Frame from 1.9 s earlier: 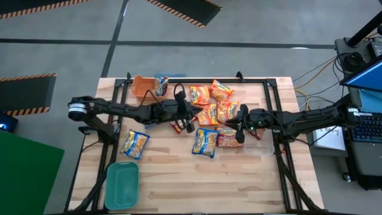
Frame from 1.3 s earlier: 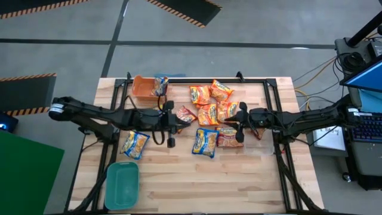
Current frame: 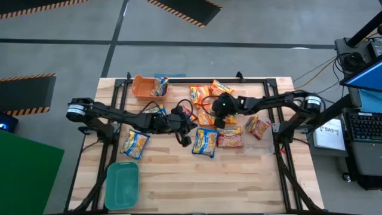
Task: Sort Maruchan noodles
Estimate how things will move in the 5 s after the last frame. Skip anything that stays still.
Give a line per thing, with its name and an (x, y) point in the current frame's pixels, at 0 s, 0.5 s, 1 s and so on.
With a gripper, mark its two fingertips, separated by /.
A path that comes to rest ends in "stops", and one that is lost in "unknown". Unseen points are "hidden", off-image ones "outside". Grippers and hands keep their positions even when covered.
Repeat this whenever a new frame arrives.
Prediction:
robot's left gripper: (197, 125)/(197, 125) (198, 119)/(199, 120) (197, 112)/(202, 116) (198, 111)/(204, 114) (200, 110)/(206, 113) (202, 110)/(208, 113) (205, 111)/(206, 112) (208, 110)/(208, 110) (211, 116)/(211, 116) (209, 120)/(209, 120) (208, 121)/(208, 121)
robot's right gripper: (212, 112)/(212, 111) (214, 115)/(214, 114) (214, 115)/(214, 113) (213, 115)/(214, 113) (213, 115)/(214, 113) (213, 114)/(213, 113) (214, 109)/(215, 107) (224, 105)/(225, 103) (228, 105)/(229, 103) (223, 108)/(224, 107) (221, 108)/(222, 107)

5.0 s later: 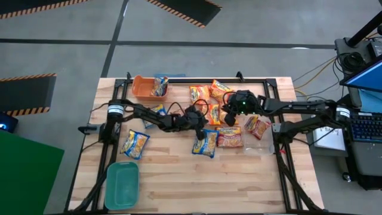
orange noodle packet: (211, 115) (207, 115) (203, 115) (202, 115) (201, 115) (201, 114) (201, 114) (203, 116) (205, 119) (208, 122) (209, 123)
robot's left gripper: (208, 121)/(208, 121) (194, 118)/(194, 118) (197, 120)/(197, 120) (195, 120)/(195, 120) (194, 118)/(194, 118) (195, 119)/(195, 119) (196, 119)/(196, 119) (195, 118)/(195, 118) (196, 111)/(196, 111) (197, 116)/(198, 121) (202, 118)/(203, 128)
robot's right gripper: (221, 108)/(222, 107) (221, 108)/(222, 107) (218, 106)/(221, 103) (210, 105)/(215, 100) (208, 110)/(214, 104) (207, 113)/(212, 108) (202, 114)/(205, 111) (202, 113)/(203, 112) (206, 110)/(206, 109) (213, 120)/(213, 118) (212, 122)/(212, 120)

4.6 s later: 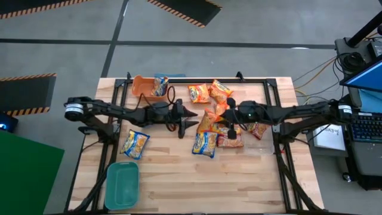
orange noodle packet: (208, 122) (209, 123) (209, 124) (209, 125) (209, 123) (209, 122) (209, 121) (208, 122) (207, 123) (207, 123) (189, 137)
robot's left gripper: (198, 115)/(199, 122) (204, 118)/(204, 128) (206, 120)/(207, 127) (206, 123)/(206, 128) (206, 118)/(206, 127) (207, 120)/(206, 128) (207, 121)/(206, 125) (207, 121)/(206, 125) (205, 123)/(205, 125) (202, 123)/(202, 125) (193, 131)/(193, 132)
robot's right gripper: (214, 121)/(214, 119) (212, 122)/(212, 120) (212, 122)/(212, 120) (212, 122)/(212, 121) (211, 125)/(211, 123) (208, 122)/(208, 120) (209, 122)/(209, 119) (211, 125)/(211, 116) (219, 121)/(219, 111) (225, 121)/(226, 111) (225, 121)/(227, 112)

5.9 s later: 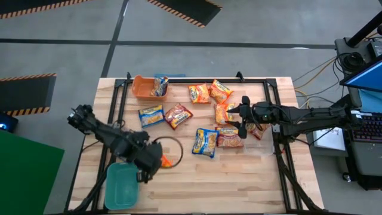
orange noodle packet: (159, 161) (160, 166) (169, 163) (183, 155) (188, 155) (186, 156) (185, 156) (185, 155) (184, 155) (183, 154) (181, 154)
robot's left gripper: (148, 159)/(149, 161) (144, 168)/(144, 170) (156, 168)/(156, 170) (176, 155)/(176, 156) (179, 149)/(179, 150) (174, 157)/(174, 159) (175, 160)/(175, 162) stops
robot's right gripper: (225, 121)/(226, 112) (221, 124)/(222, 115) (219, 124)/(219, 116) (218, 124)/(219, 115) (218, 120)/(220, 112) (212, 122)/(214, 115) (200, 136)/(202, 130) (193, 145)/(195, 139) (190, 148)/(193, 140) (186, 150)/(189, 141) (184, 154)/(187, 146)

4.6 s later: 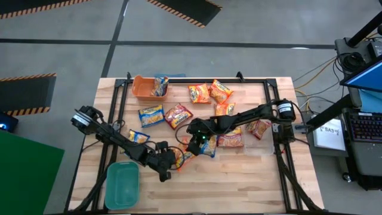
orange noodle packet: (183, 154) (180, 154) (182, 152) (185, 149) (187, 146) (192, 142) (196, 138) (197, 138) (199, 138) (201, 140) (199, 144)
robot's left gripper: (175, 161)/(175, 163) (175, 161)/(175, 162) (176, 161)/(176, 162) (176, 161)/(176, 163) (176, 150)/(176, 152) (179, 135)/(180, 142) (193, 129)/(195, 141) (198, 132)/(199, 143) (198, 136)/(199, 140) (199, 138)/(199, 140) (198, 143)/(198, 146)
robot's right gripper: (186, 150)/(189, 142) (182, 155)/(185, 147) (181, 153)/(182, 149) (183, 150)/(183, 148) (193, 142)/(193, 140) (202, 138)/(202, 136) (203, 139)/(203, 136) (203, 139)/(203, 136) (203, 139)/(203, 136) (205, 140)/(204, 132) (214, 136)/(213, 125)

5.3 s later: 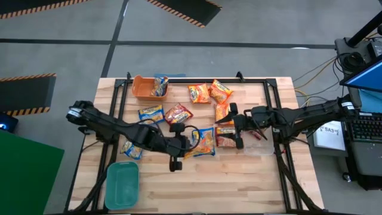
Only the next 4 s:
orange noodle packet: (199, 146) (166, 147) (130, 173) (124, 180) (128, 181) (132, 181) (134, 182) stops
robot's left gripper: (192, 147)/(192, 149) (161, 150)/(162, 152) (133, 166)/(133, 169) (120, 172)/(122, 174) (125, 175)/(127, 176) (129, 179)/(132, 181) (137, 180)/(143, 184) (144, 177)/(148, 183) (177, 150)/(179, 159)

